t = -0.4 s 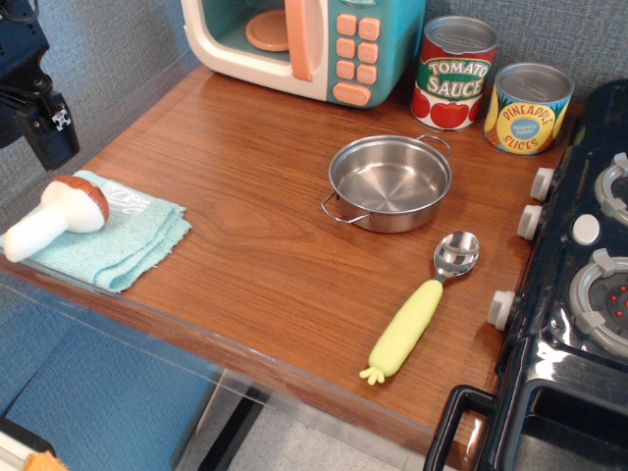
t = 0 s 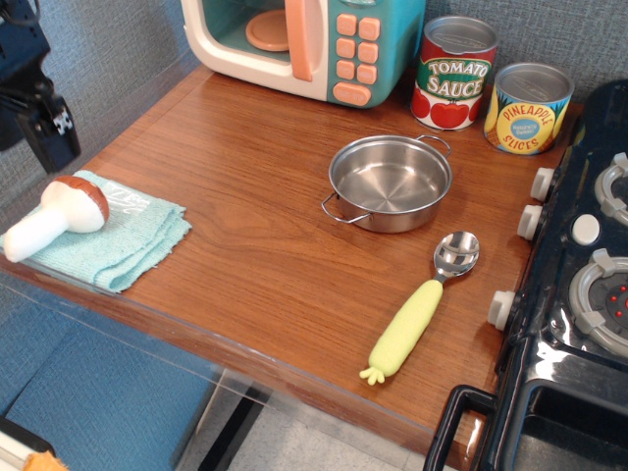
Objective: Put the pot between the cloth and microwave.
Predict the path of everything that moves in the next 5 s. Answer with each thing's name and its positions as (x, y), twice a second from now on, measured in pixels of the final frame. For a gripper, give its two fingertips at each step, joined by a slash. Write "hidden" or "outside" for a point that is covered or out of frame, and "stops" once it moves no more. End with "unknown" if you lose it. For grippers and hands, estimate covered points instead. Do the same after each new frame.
small silver pot: (390, 184) (390, 184) (390, 184) (390, 184) (382, 182) (356, 182) (315, 144) (272, 108) (226, 123) (207, 129) (207, 129)
black robot gripper: (7, 147)/(62, 168) (104, 145)/(158, 167) (201, 144)/(254, 166) (298, 142)/(350, 165) (301, 148)/(345, 167) (289, 175)/(311, 185) (255, 144)/(269, 152) (215, 108)/(227, 116) (174, 125)/(187, 131) (149, 118)/(179, 127) (129, 67)/(180, 80)

